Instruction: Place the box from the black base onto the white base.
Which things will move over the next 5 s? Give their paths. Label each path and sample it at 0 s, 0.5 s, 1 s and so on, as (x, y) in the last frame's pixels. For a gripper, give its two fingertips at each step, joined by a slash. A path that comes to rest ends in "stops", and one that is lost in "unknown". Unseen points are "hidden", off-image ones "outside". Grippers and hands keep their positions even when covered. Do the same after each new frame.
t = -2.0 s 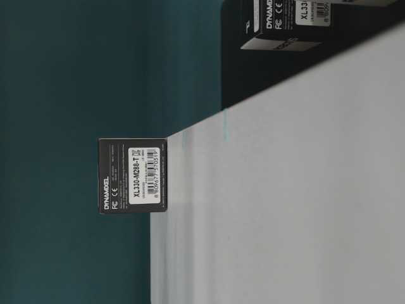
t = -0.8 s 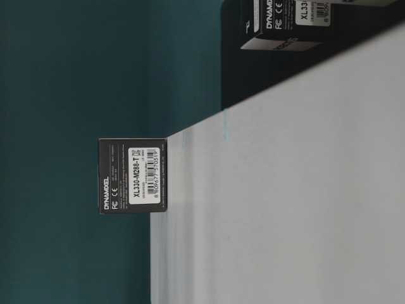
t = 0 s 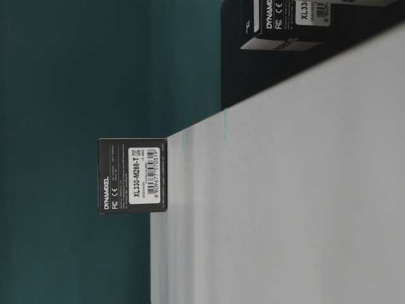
black Dynamixel box: (287, 4) (287, 4) (287, 4) (288, 4) (262, 6) (131, 39) (114, 127) (132, 180) (134, 183) stops
black robot gripper: outside outside (304, 0)/(266, 15) (305, 0)/(280, 9) (283, 0)/(261, 10) (157, 16)/(147, 45) (138, 117)/(133, 126) (156, 175)/(148, 170) (164, 175)/(151, 168) (161, 179)/(140, 161) (89, 152)/(88, 139)

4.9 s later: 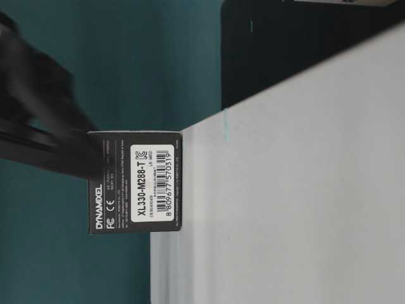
black robot gripper: (114, 174)/(109, 155) (0, 76)/(16, 83) outside outside outside outside outside outside outside outside outside

